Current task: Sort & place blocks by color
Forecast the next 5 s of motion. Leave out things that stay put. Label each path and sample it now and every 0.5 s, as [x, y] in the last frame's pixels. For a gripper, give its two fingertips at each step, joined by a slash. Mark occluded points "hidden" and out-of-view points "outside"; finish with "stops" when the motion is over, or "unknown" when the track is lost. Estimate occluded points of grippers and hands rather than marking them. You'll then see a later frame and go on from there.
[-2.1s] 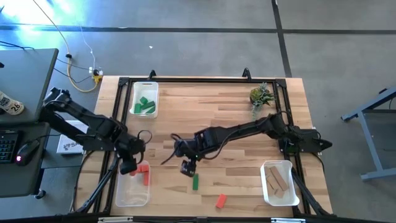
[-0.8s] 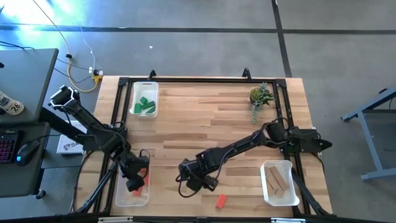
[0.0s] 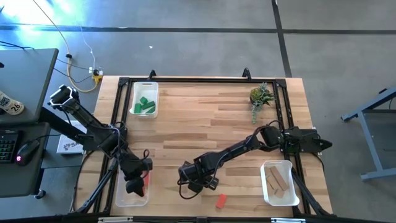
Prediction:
robot's left gripper: [142, 190]/[143, 196] [154, 180]/[154, 187] [163, 168]/[162, 175] [170, 153]/[171, 159] [173, 144]/[175, 149] [175, 143]/[175, 147] [175, 141]/[176, 143] [175, 135]/[175, 136] [172, 121]/[173, 122] [162, 104]/[163, 105] [150, 91]/[151, 91]
robot's right gripper: [200, 183]/[192, 178] [198, 182]/[195, 179] [190, 171]/[189, 168] [184, 158]/[185, 154] [180, 150]/[180, 147] [177, 144]/[178, 141] [177, 142]/[178, 138] [177, 138]/[179, 131] [183, 126]/[186, 119] [185, 121]/[188, 114] [187, 120]/[189, 113]

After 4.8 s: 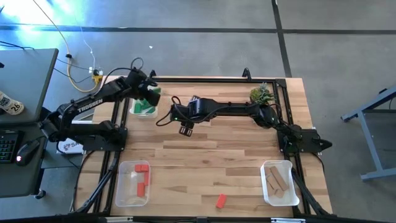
green block: [155, 92] [149, 89] [149, 92] [151, 98] hidden hidden hidden hidden [151, 98] stops
robot's left gripper: [154, 95]/[155, 95] [148, 91]/[149, 92] [147, 90]/[150, 92] [149, 89]/[152, 91] [164, 97]/[166, 100] [169, 115]/[171, 117] [170, 122]/[172, 124] [170, 132]/[171, 135] [169, 135]/[170, 138] stops
robot's right gripper: [186, 120]/[189, 113] [187, 121]/[190, 114] [193, 132]/[197, 126] [198, 148]/[202, 141] [205, 170]/[206, 161] [220, 191]/[215, 182] [226, 205]/[219, 198] [227, 201]/[219, 194] [222, 200]/[219, 197] [208, 185]/[207, 181] [190, 159]/[190, 155]

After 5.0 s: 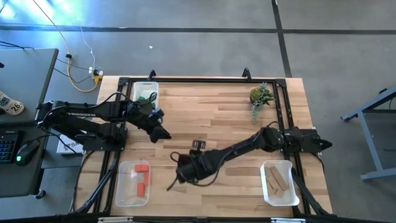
red block: hidden [173, 141] [175, 134] [176, 130] [169, 138] [148, 158] [134, 170] [134, 175] [132, 179] stops
robot's left gripper: [170, 135]/[171, 138] [170, 135]/[171, 138] [173, 134]/[176, 135] [174, 132]/[176, 133] [172, 135]/[172, 135] [146, 158]/[146, 159] [131, 167]/[131, 168] [131, 168]/[132, 172] [139, 171]/[136, 176] [132, 157]/[125, 162] [137, 132]/[133, 138]
robot's right gripper: [190, 161]/[191, 156] [182, 142]/[183, 137] [179, 137]/[179, 133] [179, 133]/[180, 129] [180, 136]/[180, 128] [179, 136]/[181, 128] [179, 138]/[181, 130] [179, 140]/[181, 132] [178, 143]/[181, 135] [177, 145]/[180, 138] [166, 153]/[170, 146]

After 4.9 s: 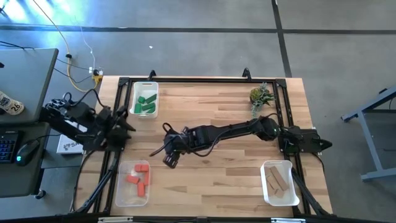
robot's left gripper: [135, 132]/[131, 138] [144, 139]/[141, 144] [152, 142]/[149, 148] stops
robot's right gripper: [168, 152]/[172, 145] [164, 154]/[168, 148] [176, 145]/[180, 138] [202, 133]/[207, 125] [224, 123]/[227, 115] [239, 128]/[243, 121] [242, 129]/[244, 122] [247, 124]/[248, 118] stops

